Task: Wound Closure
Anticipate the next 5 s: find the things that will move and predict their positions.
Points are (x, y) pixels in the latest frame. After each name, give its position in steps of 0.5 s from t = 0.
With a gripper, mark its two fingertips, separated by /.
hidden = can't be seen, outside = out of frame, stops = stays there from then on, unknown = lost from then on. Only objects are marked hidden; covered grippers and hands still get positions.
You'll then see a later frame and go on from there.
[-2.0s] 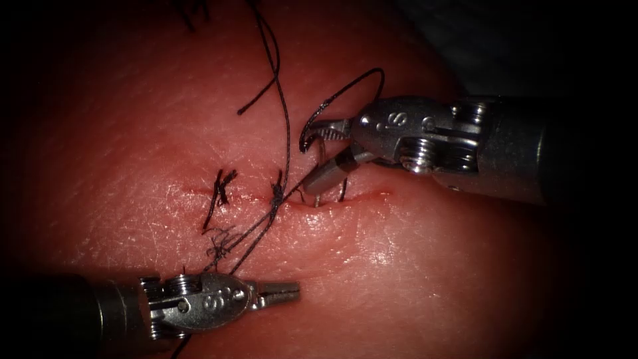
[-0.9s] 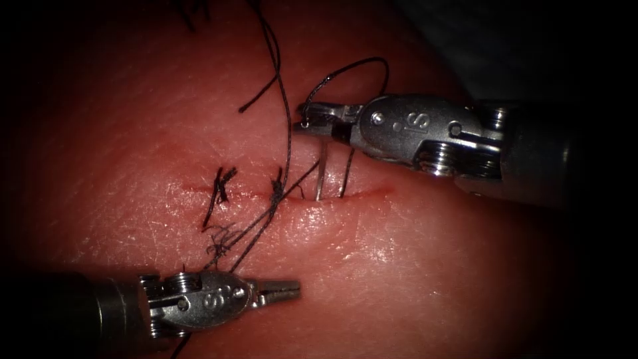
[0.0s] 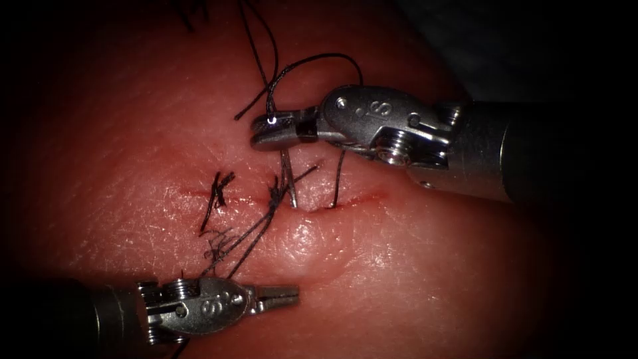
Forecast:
curved metal suture needle: (288, 187) (290, 212) (299, 259) (304, 275) (308, 250) (312, 225) (308, 217) (297, 222) (285, 222) (251, 233) (219, 262)
black suture thread: (277, 158) (277, 163) (290, 170) (319, 179) (317, 173) (316, 167) (314, 165) (314, 167) (309, 168) (299, 174) (291, 180)
left gripper: (298, 291)/(298, 301) (302, 300)/(302, 310) (299, 299)/(299, 309) (296, 301)/(296, 310) (296, 272)/(297, 309) (297, 244)/(298, 308) (305, 232)/(306, 292) (318, 230)/(321, 265) (322, 227)/(325, 244) (292, 238)/(294, 253) (261, 280)/(257, 308)
right gripper: (253, 125)/(252, 143) (255, 150)/(250, 170) (276, 195)/(273, 212) (285, 230)/(284, 242) (318, 221)/(315, 248) (350, 212)/(346, 254) (360, 234)/(354, 284) (355, 277)/(348, 330) (346, 299)/(338, 355) (338, 289)/(327, 346) (339, 286)/(326, 342)

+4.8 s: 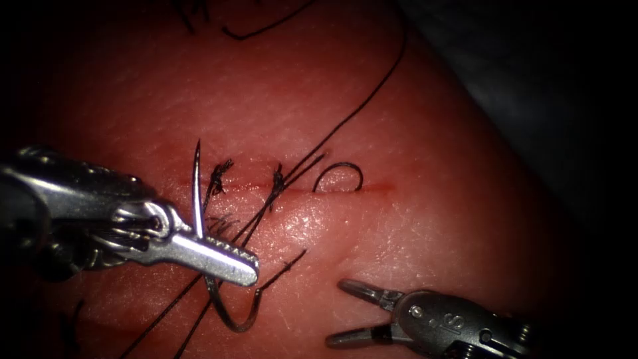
curved metal suture needle: (212, 257) (229, 269) hidden hidden (28, 77) (94, 152) (102, 179) (105, 180) (122, 183) (118, 191) (81, 186)
black suture thread: (292, 179) (290, 182) (283, 172) (276, 162) (276, 162) (276, 164) (273, 166) (269, 176) (247, 216) (216, 250) (211, 249)
left gripper: (256, 261)/(254, 278) (267, 307)/(260, 352) outside outside (21, 125)/(29, 162) (84, 215)/(89, 253) (93, 240)/(98, 274) (94, 240)/(99, 274) (116, 242)/(121, 273) (111, 249)/(115, 280) (70, 243)/(74, 273)
right gripper: (339, 284)/(326, 341) (339, 288)/(326, 344) (339, 286)/(325, 342) (339, 284)/(324, 340) (347, 281)/(332, 338) (340, 252)/(325, 314) (298, 229)/(285, 281) (297, 245)/(294, 255) outside outside outside

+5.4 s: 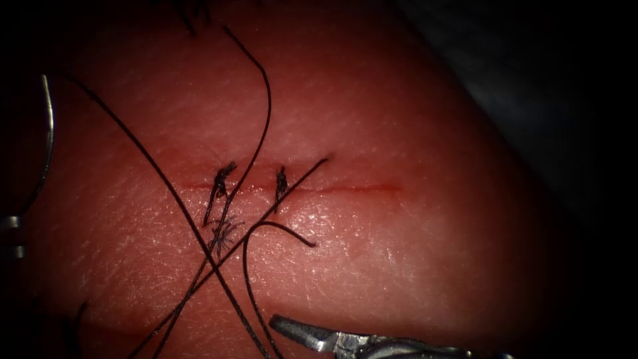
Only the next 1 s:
black suture thread: (211, 243) (195, 249) (189, 251)
right gripper: (272, 320)/(267, 358) (354, 255)/(345, 340) (328, 230)/(320, 305)

